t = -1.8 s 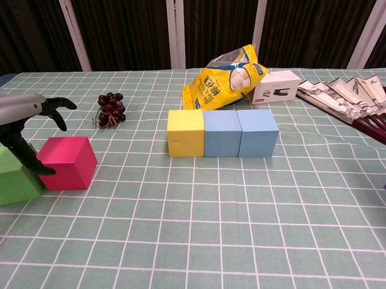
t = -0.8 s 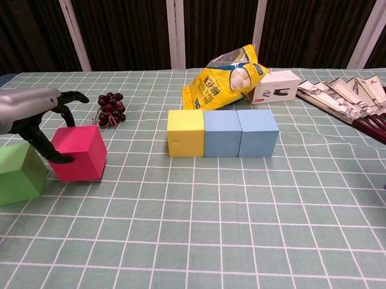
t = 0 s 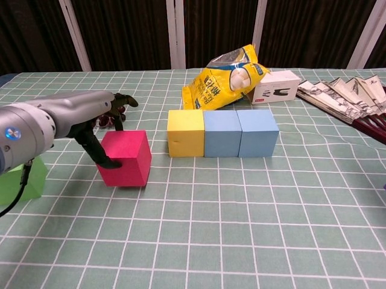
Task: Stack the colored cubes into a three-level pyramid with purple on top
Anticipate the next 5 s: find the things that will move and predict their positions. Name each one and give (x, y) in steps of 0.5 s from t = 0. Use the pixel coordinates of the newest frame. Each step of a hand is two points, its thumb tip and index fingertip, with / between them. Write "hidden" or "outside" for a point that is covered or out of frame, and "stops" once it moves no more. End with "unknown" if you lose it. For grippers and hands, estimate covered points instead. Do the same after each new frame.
red cube: (124, 158) (138, 131) (166, 92) (202, 77) (226, 86) (237, 92) (238, 95) (240, 98) (243, 102) (244, 104) hidden
left robot hand: (120, 164)/(137, 105) (136, 137)/(150, 76) (166, 93)/(176, 37) (203, 76)/(208, 25) (228, 85)/(234, 37) (240, 91)/(248, 46) (242, 95)/(250, 50) (245, 98)/(253, 54) (247, 102)/(256, 57) (249, 105)/(258, 60) (249, 106)/(258, 62)

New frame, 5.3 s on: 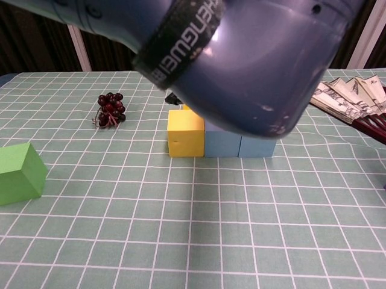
green cube: (16, 174) (16, 174) (16, 174) (16, 174) (16, 174) (16, 174) (16, 174) (16, 174) (16, 174) (25, 166) (74, 123)
left robot hand: (249, 107)/(259, 63) (250, 110)/(259, 65) (247, 107)/(256, 61) (223, 90)/(232, 37) (172, 75)/(182, 9) (89, 88)/(101, 17) (21, 133)/(33, 62) (0, 162)/(17, 101) (1, 180)/(19, 120) (14, 174)/(34, 118) (66, 130)/(86, 75)

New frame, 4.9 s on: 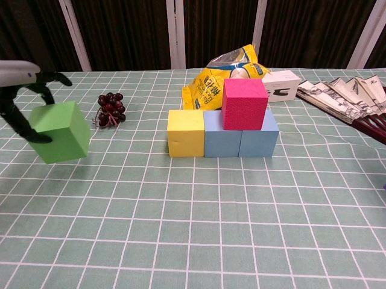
green cube: (59, 132) (131, 85) (185, 91) (200, 96) (204, 98) (209, 100) (206, 101) (208, 102) (206, 99) stops
left robot hand: (51, 140)/(71, 84) (125, 89)/(148, 40) (181, 94)/(199, 52) (197, 97)/(213, 57) (200, 99)/(217, 60) (206, 102)/(222, 63) (203, 104)/(219, 64) (204, 105)/(221, 65) (203, 102)/(218, 61) (204, 104)/(218, 62) (201, 103)/(215, 61)

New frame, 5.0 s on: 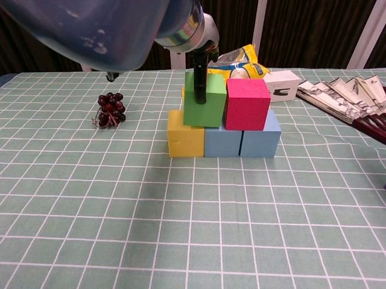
left robot hand: (201, 103)/(215, 61) (198, 104)/(212, 62) (203, 105)/(215, 62) (204, 105)/(216, 63) (205, 105)/(218, 63) (205, 107)/(218, 64) (205, 107)/(218, 64) (205, 108)/(218, 64) (203, 110)/(217, 63) (201, 110)/(214, 62) (193, 112)/(208, 63)

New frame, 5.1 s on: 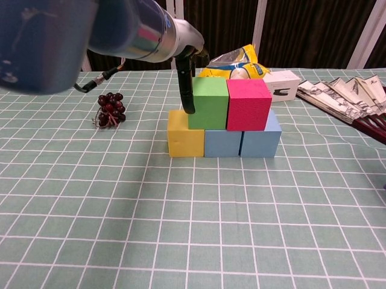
left robot hand: (191, 113)/(206, 63) (196, 117)/(212, 67) (200, 120)/(216, 71) (202, 122)/(219, 73) (202, 122)/(218, 72) (203, 120)/(218, 72) (203, 118)/(217, 72) (196, 114)/(210, 63) (178, 101)/(192, 40) (109, 93)/(122, 24) (21, 110)/(40, 21)

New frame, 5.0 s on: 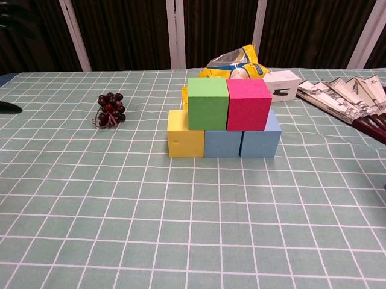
purple cube: hidden hidden hidden hidden (385, 184) (384, 163) (372, 96) (318, 35) (253, 30) (245, 40) (246, 40)
right robot hand: outside outside outside outside outside outside outside (317, 46)/(314, 15) (249, 40)/(250, 11) (240, 53)/(242, 22) (241, 53)/(243, 22)

